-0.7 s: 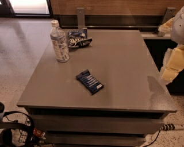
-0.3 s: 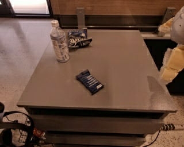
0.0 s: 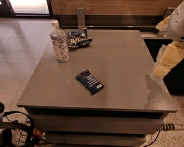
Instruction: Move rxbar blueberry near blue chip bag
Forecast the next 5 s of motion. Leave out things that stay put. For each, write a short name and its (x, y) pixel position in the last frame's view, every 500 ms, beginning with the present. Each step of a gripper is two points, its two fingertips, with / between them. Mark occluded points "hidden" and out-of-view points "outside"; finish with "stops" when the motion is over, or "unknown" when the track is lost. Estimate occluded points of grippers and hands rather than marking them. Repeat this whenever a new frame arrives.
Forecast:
robot gripper with yellow fingers: (154, 78)/(156, 28) (125, 75)/(141, 34) (108, 74)/(131, 37) (100, 73)/(127, 37) (96, 73)/(126, 41) (90, 79)/(120, 52) (82, 86)/(116, 62) (74, 93)/(112, 70) (68, 98)/(106, 74) (70, 99)/(105, 77) (77, 95)/(99, 79)

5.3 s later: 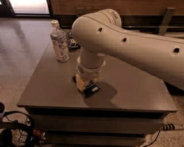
dark blue rxbar blueberry bar: (86, 85) (87, 83) (88, 81) (90, 75) (94, 60) (97, 46) (99, 39) (101, 39) (103, 39) stops
robot gripper with yellow fingers: (81, 90)/(94, 81) (83, 89)/(95, 80) (84, 87)/(96, 78) (86, 81)/(98, 72) (90, 65)/(102, 57) (92, 50)/(104, 44) (94, 42)/(106, 38) (96, 41)/(108, 39) (99, 41)/(110, 39) stops

